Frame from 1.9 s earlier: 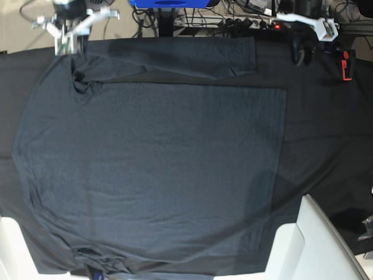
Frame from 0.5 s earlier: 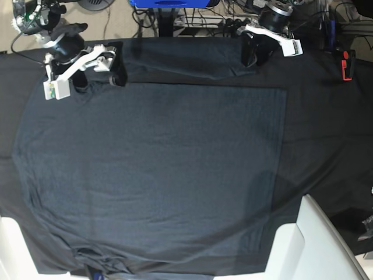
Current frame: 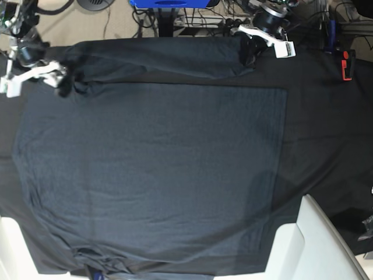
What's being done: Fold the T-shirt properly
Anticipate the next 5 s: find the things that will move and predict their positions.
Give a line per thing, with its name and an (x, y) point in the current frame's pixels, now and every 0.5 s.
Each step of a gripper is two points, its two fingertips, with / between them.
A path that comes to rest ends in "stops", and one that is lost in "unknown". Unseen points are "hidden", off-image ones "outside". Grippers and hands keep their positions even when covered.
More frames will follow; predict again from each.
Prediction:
dark blue long-sleeved T-shirt: (149, 159) (149, 159) (149, 159) (148, 163) (148, 168) (149, 171) stops
robot's left gripper: (247, 66)/(247, 66) (246, 69)/(246, 69) (249, 70)/(248, 70) (261, 92)/(261, 92) (249, 151)/(249, 151) (239, 190)/(239, 191) (226, 195)/(226, 195) (248, 190)/(248, 190) (242, 200)/(242, 200) (270, 206)/(245, 208) (317, 199)/(289, 203)
robot's right gripper: (62, 98)/(36, 84) (51, 83)/(43, 76) (52, 76)/(46, 71) (48, 84)/(48, 84) (41, 112)/(41, 111) (36, 124)/(36, 123) (36, 129)/(35, 128) (42, 135)/(42, 135) (46, 139)/(46, 139) (45, 160)/(32, 147) (49, 140)/(36, 128)

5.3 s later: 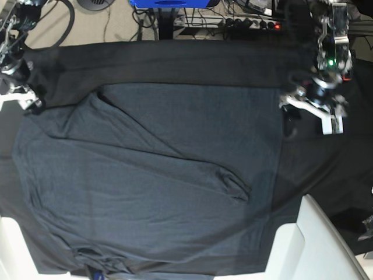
dark blue long-sleeved T-shirt: (150, 173) (150, 173) (150, 173) (150, 173) (150, 173) (150, 173) (150, 173) (150, 173) (149, 174) (147, 176) (146, 182)
robot's left gripper: (317, 134)/(291, 137) (315, 88)/(298, 99) (296, 83)/(279, 92) (293, 80)/(277, 90) (286, 95)/(272, 107) (286, 89)/(272, 101) (297, 91)/(284, 105) (284, 100)/(271, 113) (270, 118)/(270, 119) (275, 129)/(275, 129) (287, 152)/(287, 153)
robot's right gripper: (35, 115)/(26, 102) (34, 127)/(29, 113) (35, 121)/(35, 120) (39, 119)/(39, 119) (39, 119)/(39, 118) (39, 119)/(39, 118) (39, 119)/(39, 118) (39, 119)/(39, 118) (40, 120)/(40, 119) (29, 119)/(28, 118) (38, 135)/(37, 134)

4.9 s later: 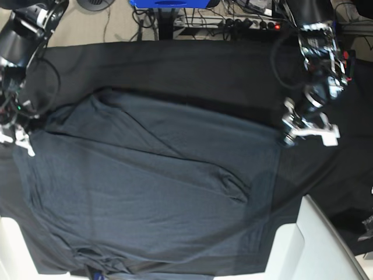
dark blue long-sleeved T-shirt: (145, 180) (148, 188) (150, 196) (151, 199) stops
robot's left gripper: (284, 145)/(283, 146) (281, 165)/(281, 166) (275, 171)/(275, 172) (277, 171)/(276, 171) (287, 170)/(287, 171) (287, 170)/(287, 171) (285, 174)/(284, 177) (317, 192)/(313, 210) (316, 131)/(316, 131) (321, 112)/(321, 113) (321, 114)/(321, 114)
robot's right gripper: (36, 131)/(36, 130) (31, 146)/(31, 145) (31, 154)/(30, 153) (38, 166)/(38, 165) (36, 168)/(36, 167) (36, 172)/(36, 171) (37, 178)/(32, 168) (29, 212)/(21, 202) (35, 163)/(35, 162) (43, 161)/(43, 161) (38, 156)/(38, 155)

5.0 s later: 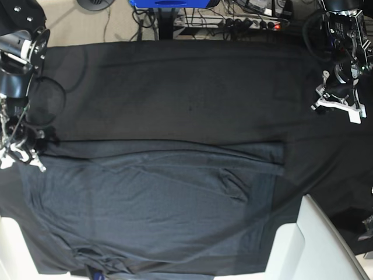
robot's left gripper: (321, 114)/(321, 114) (322, 114)/(321, 114) (323, 113)/(323, 113) (325, 114)/(322, 116) (342, 109)/(337, 115) (340, 103)/(327, 120) (341, 102)/(327, 119) (341, 103)/(327, 120) (310, 126)/(297, 143) (285, 146)/(275, 164) (281, 148)/(278, 154)
robot's right gripper: (38, 156)/(38, 155) (38, 174)/(38, 173) (12, 176)/(12, 175) (26, 156)/(28, 133) (22, 160)/(25, 141) (30, 160)/(31, 149) (31, 157)/(32, 148) (29, 149)/(30, 148) stops

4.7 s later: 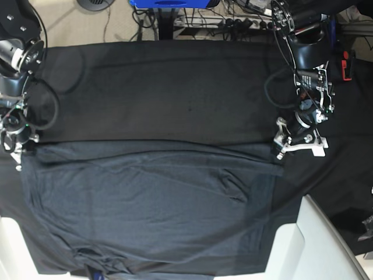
dark blue long-sleeved T-shirt: (152, 202) (152, 202) (152, 201) (152, 195) (156, 178) (160, 160) (161, 144) (161, 138) (162, 133) (162, 129) (162, 128)
robot's left gripper: (283, 147)/(278, 156) (277, 152)/(276, 154) (285, 161)/(285, 161) (293, 155)/(293, 156) (297, 129)/(297, 130) (302, 105)/(302, 106) (303, 82)/(302, 83) (303, 69)/(302, 70) (302, 62)/(301, 62) (308, 64)/(307, 64) (308, 68)/(308, 69)
robot's right gripper: (29, 149)/(30, 148) (29, 149)/(30, 148) (26, 150)/(26, 149) (21, 158)/(21, 157) (12, 144)/(12, 143) (14, 127)/(14, 126) (17, 109)/(17, 108) (18, 94)/(18, 93) (24, 86)/(24, 85) (27, 80)/(27, 79) (25, 74)/(25, 74)

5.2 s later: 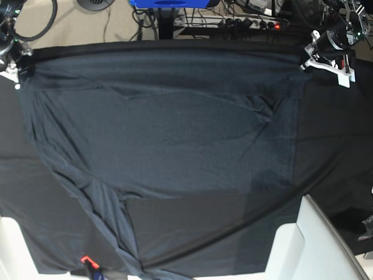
robot's left gripper: (308, 70)/(308, 71) (317, 64)/(301, 76) (336, 58)/(315, 76) (366, 93)/(344, 108) (362, 102)/(338, 114) (362, 101)/(337, 113) (362, 101)/(337, 113) (362, 102)/(337, 113) (362, 104)/(337, 116) (362, 104)/(338, 116) (359, 98)/(335, 111)
robot's right gripper: (25, 74)/(25, 74) (23, 82)/(23, 70) (14, 74)/(13, 57) outside (47, 165)/(31, 159) (42, 160)/(42, 160) (43, 158)/(43, 157) (35, 150)/(35, 150) (47, 132)/(40, 130) (72, 171)/(55, 170) (77, 164)/(61, 164)

